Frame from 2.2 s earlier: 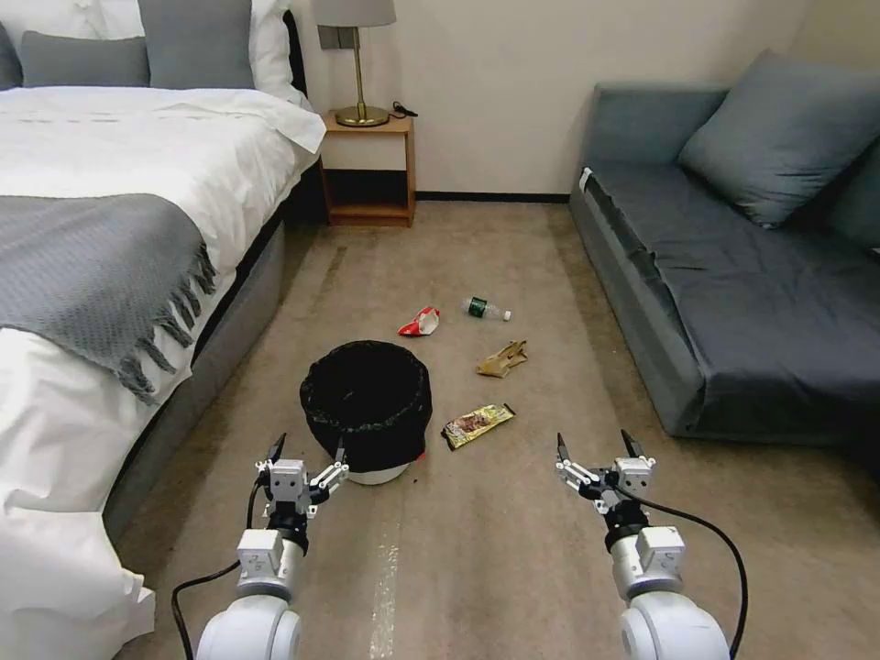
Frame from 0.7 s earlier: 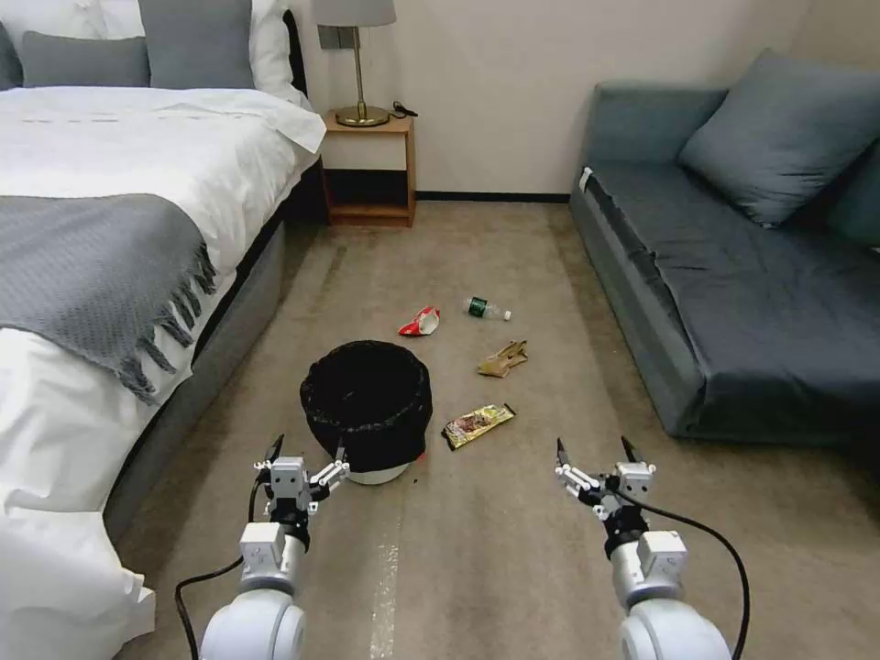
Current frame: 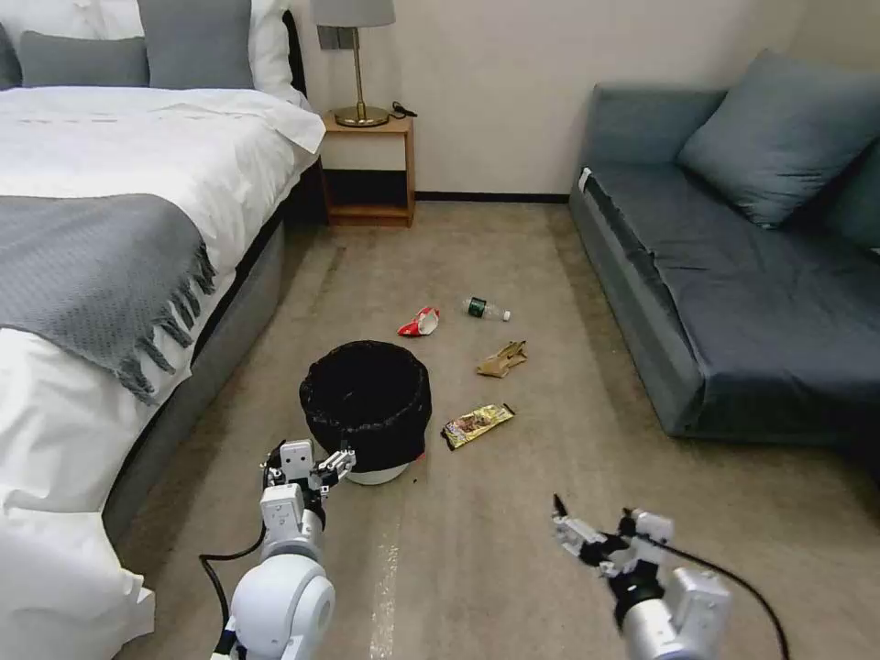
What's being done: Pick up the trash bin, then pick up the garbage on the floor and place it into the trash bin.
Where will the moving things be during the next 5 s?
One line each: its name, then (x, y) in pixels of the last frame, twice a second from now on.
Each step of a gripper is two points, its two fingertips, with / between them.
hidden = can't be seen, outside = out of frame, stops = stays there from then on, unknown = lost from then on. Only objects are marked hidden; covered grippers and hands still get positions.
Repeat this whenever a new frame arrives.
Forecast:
trash bin with black liner: (366, 410) (366, 410) (366, 410) (366, 410) (366, 410) (366, 410) (363, 411) (360, 413) (338, 416) (310, 419) (289, 425)
robot's left gripper: (286, 446)/(346, 436) (236, 417)/(302, 413) (227, 398)/(292, 396) (245, 376)/(299, 363) (273, 382)/(319, 364) (289, 393)/(332, 375) (309, 397)/(334, 388) (307, 398)/(309, 397) (287, 396)/(290, 395) (259, 395)/(262, 394) (231, 404)/(235, 404)
robot's right gripper: (627, 511)/(559, 495) (674, 480)/(606, 466) (676, 475)/(610, 460) (677, 479)/(611, 463) (690, 484)/(623, 465) (693, 487)/(626, 465) (689, 489)/(622, 468) (672, 499)/(605, 480) (659, 505)/(592, 485) (637, 489)/(573, 473) (640, 474)/(580, 459)

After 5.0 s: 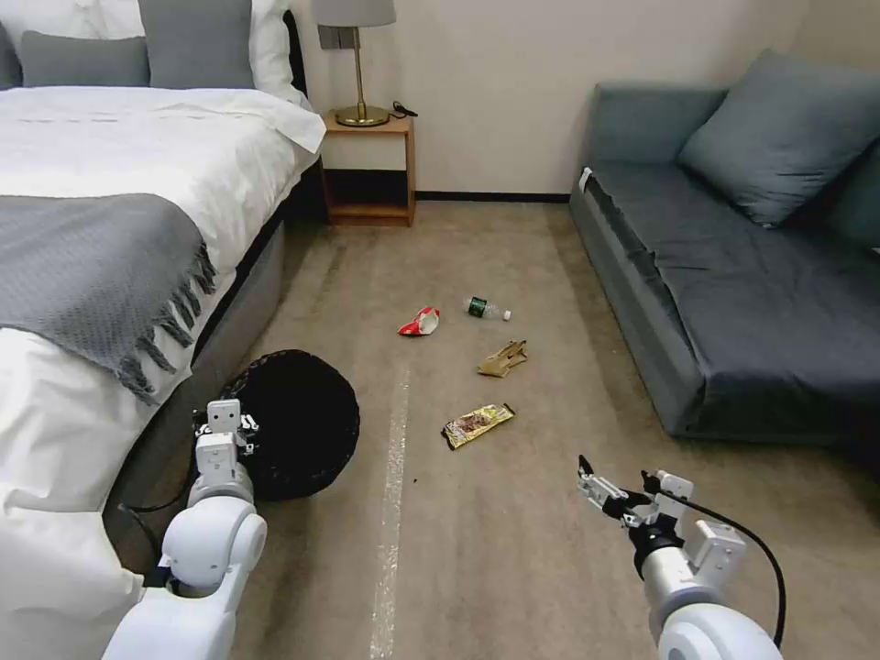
trash bin with black liner: (287, 425) (290, 424) (292, 424) (296, 423) (301, 422) (300, 425) (301, 429) (301, 427) (303, 420) stops
yellow snack wrapper: (477, 425) (477, 434) (477, 443) (478, 455) (481, 484) (483, 517) (485, 553) (489, 593) (490, 601) stops
crumpled brown paper: (503, 360) (503, 367) (503, 373) (504, 382) (508, 402) (512, 426) (515, 451) (519, 477) stops
crushed red and white paper cup: (421, 323) (420, 329) (419, 334) (418, 341) (417, 357) (417, 376) (415, 396) (413, 416) stops
robot's left gripper: (232, 404)/(235, 403) (239, 405)/(242, 405) (236, 404)/(239, 404) (239, 404)/(243, 404) (243, 402)/(246, 402) (244, 407)/(248, 406) (245, 411)/(249, 410) (245, 409)/(249, 409) (248, 402)/(251, 401) (250, 396)/(253, 396) (250, 393)/(254, 393)
robot's right gripper: (642, 474)/(581, 458) (647, 469)/(587, 452) (639, 473)/(579, 458) (643, 481)/(582, 465) (643, 483)/(583, 467) (637, 483)/(577, 467) (636, 485)/(577, 469) (638, 482)/(578, 469) (647, 467)/(587, 468) (620, 437)/(572, 459) (566, 449)/(533, 487)

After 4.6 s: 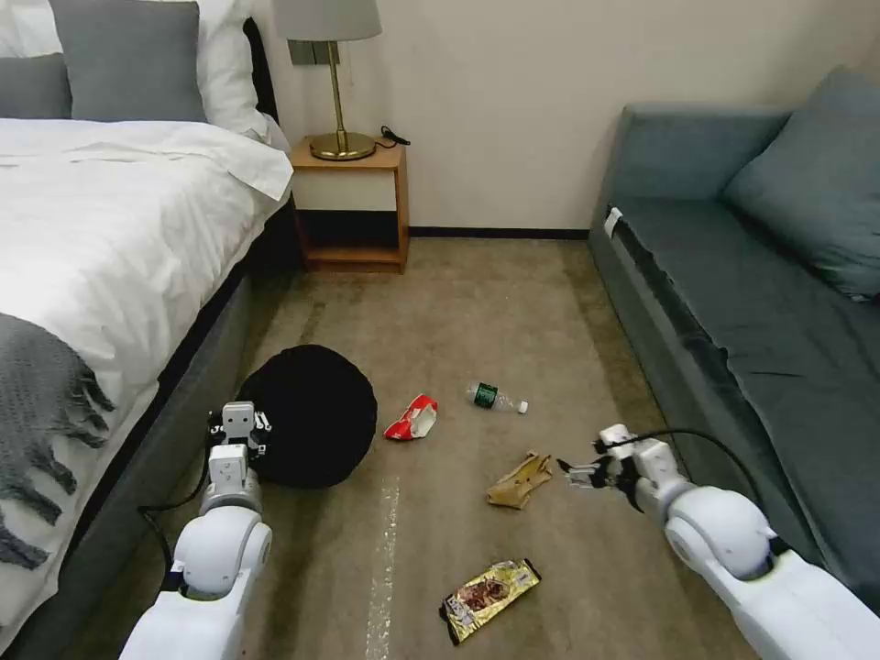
trash bin with black liner: (305, 417) (311, 417) (316, 418) (315, 421) (318, 422) (321, 424) stops
yellow snack wrapper: (490, 601) (490, 601) (490, 601) (490, 601) (490, 601) (490, 601) (490, 601) (486, 597) (481, 591) (478, 586) (460, 534)
robot's left gripper: (249, 396)/(252, 396) (253, 393)/(256, 392) (263, 397)/(266, 397) (262, 400)/(266, 400) (267, 398)/(270, 398) (269, 403)/(273, 403) (271, 404)/(274, 404) (269, 406)/(272, 406) stops
robot's right gripper: (605, 435)/(559, 460) (559, 465)/(530, 506) (554, 500)/(538, 550) (534, 517)/(528, 573) (508, 524)/(518, 581) (516, 533)/(534, 586) (501, 548)/(518, 604) (500, 540)/(516, 595) (501, 556)/(509, 583) (505, 577)/(505, 577) (498, 546)/(498, 546)

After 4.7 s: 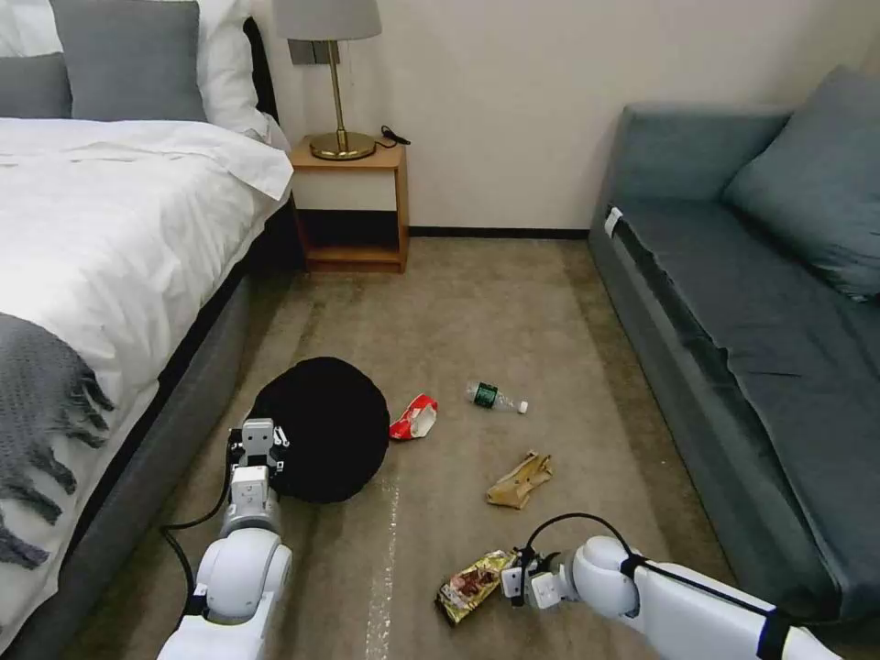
trash bin with black liner: (318, 429) (327, 428) (337, 427) (346, 425) (347, 418) (344, 411) stops
yellow snack wrapper: (477, 584) (449, 500) (421, 416) (390, 351) (354, 373) (353, 427) (351, 428) stops
robot's left gripper: (265, 409)/(268, 409) (263, 407)/(267, 407) (278, 407)/(281, 407) (291, 401)/(294, 401) (292, 393)/(296, 393) (287, 388)/(291, 388) stops
robot's right gripper: (505, 575)/(505, 575) (491, 527)/(491, 528) (479, 424)/(479, 425) (419, 386)/(419, 387) (361, 404)/(361, 405) (387, 410)/(370, 426) (461, 393)/(421, 423) (532, 435)/(487, 448) (555, 455)/(511, 462) (556, 472)/(512, 477) (538, 475)/(508, 479)

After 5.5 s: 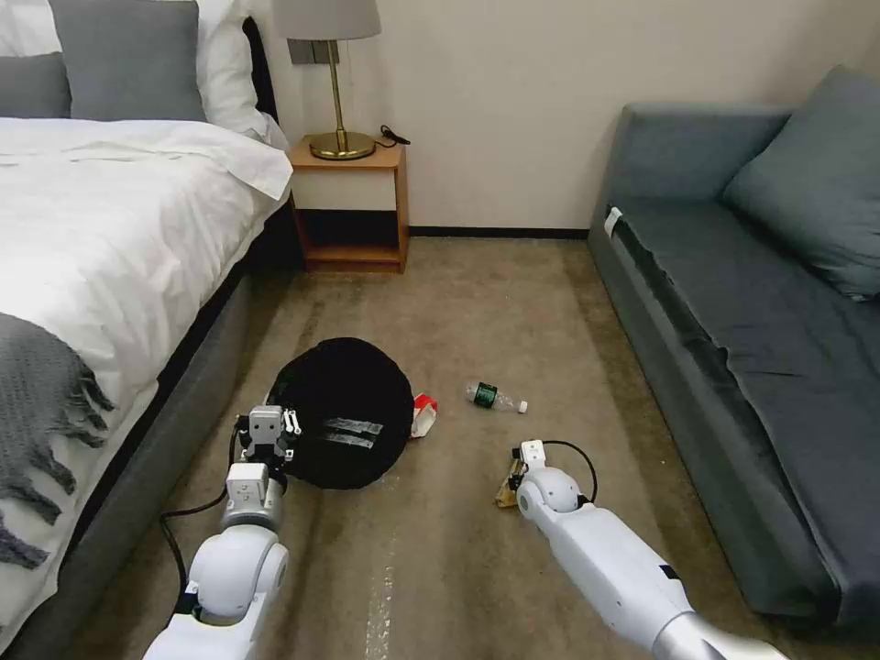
trash bin with black liner: (340, 412) (340, 414) (344, 413) (348, 413) (351, 415) (353, 417) (351, 419) (329, 417) (308, 414) (292, 413) (293, 416)
yellow snack wrapper: (351, 433) (351, 433) (354, 432) (358, 432) (359, 434) (360, 437) (357, 438) (338, 438) (319, 437) (304, 437) (306, 440)
crumpled brown paper: (518, 481) (518, 481) (490, 431) (461, 380) (430, 387) (399, 409) (369, 427) (343, 429) (317, 431) (296, 434) (297, 437)
robot's left gripper: (284, 389)/(287, 389) (284, 390)/(287, 390) (287, 390)/(290, 390) (292, 387)/(295, 387) (295, 390)/(298, 390) (296, 393)/(299, 393) (298, 394)/(301, 394) (277, 391)/(280, 391) (257, 385)/(260, 385) (217, 393)/(221, 392) (206, 400)/(210, 399)
robot's right gripper: (527, 473)/(520, 474) (524, 474)/(523, 474) (512, 444)/(512, 444) (480, 381)/(480, 381) (406, 372)/(406, 372) (387, 421)/(387, 421) (405, 422)/(382, 432) (449, 390)/(400, 402) (525, 402)/(478, 405) (541, 417)/(495, 418) (542, 421)/(497, 421)

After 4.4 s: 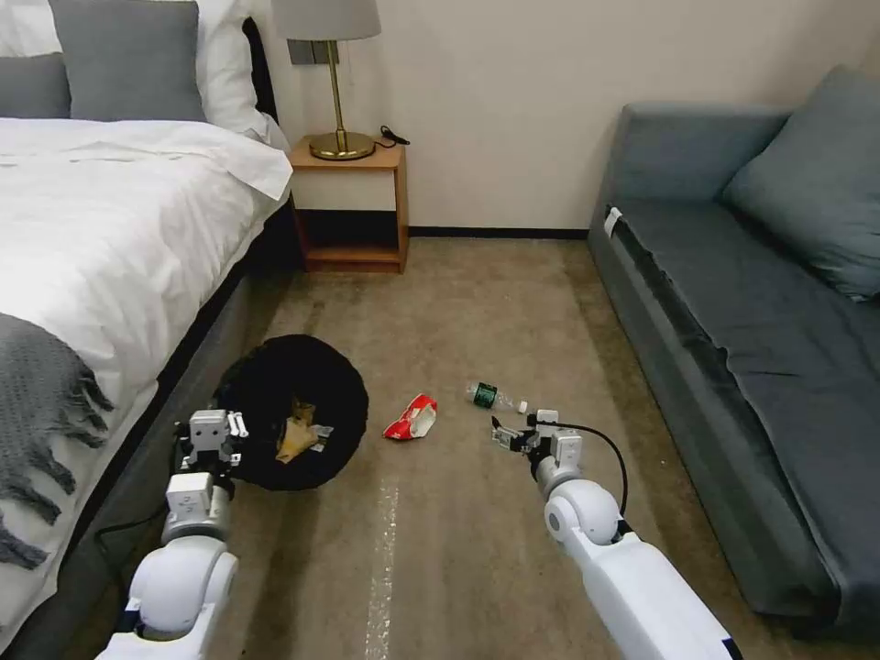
trash bin with black liner: (291, 412) (292, 416) (293, 419) (294, 422) (300, 423) (304, 424) (307, 424) (309, 422) (317, 416) (305, 405) (311, 401)
yellow snack wrapper: (304, 436) (305, 439) (307, 442) (308, 446) (315, 446) (319, 447) (320, 447) (323, 446) (331, 440) (320, 432) (326, 429)
crumpled brown paper: (296, 433) (297, 436) (298, 440) (300, 443) (307, 444) (311, 444) (312, 444) (316, 443) (322, 436) (308, 428) (313, 425)
crushed red and white paper cup: (413, 419) (413, 428) (413, 437) (413, 446) (412, 467) (409, 492) (408, 517) (408, 544) (407, 557) stops
robot's left gripper: (227, 390)/(230, 390) (203, 398)/(207, 398) (220, 400)/(224, 399) (234, 402)/(238, 401) (238, 402)/(242, 402) (246, 402)/(249, 402) (248, 403)/(252, 403) (252, 401)/(256, 401) (267, 392)/(270, 392) (249, 383)/(252, 383) (249, 378)/(252, 378)
robot's right gripper: (540, 416)/(495, 417) (542, 420)/(496, 420) (545, 423)/(499, 423) (547, 426)/(501, 427) (549, 430)/(503, 431) (551, 432)/(505, 432) (544, 432)/(499, 434) (533, 432)/(488, 438) (497, 412)/(461, 441) (438, 427)/(426, 474) (419, 479)/(430, 530)

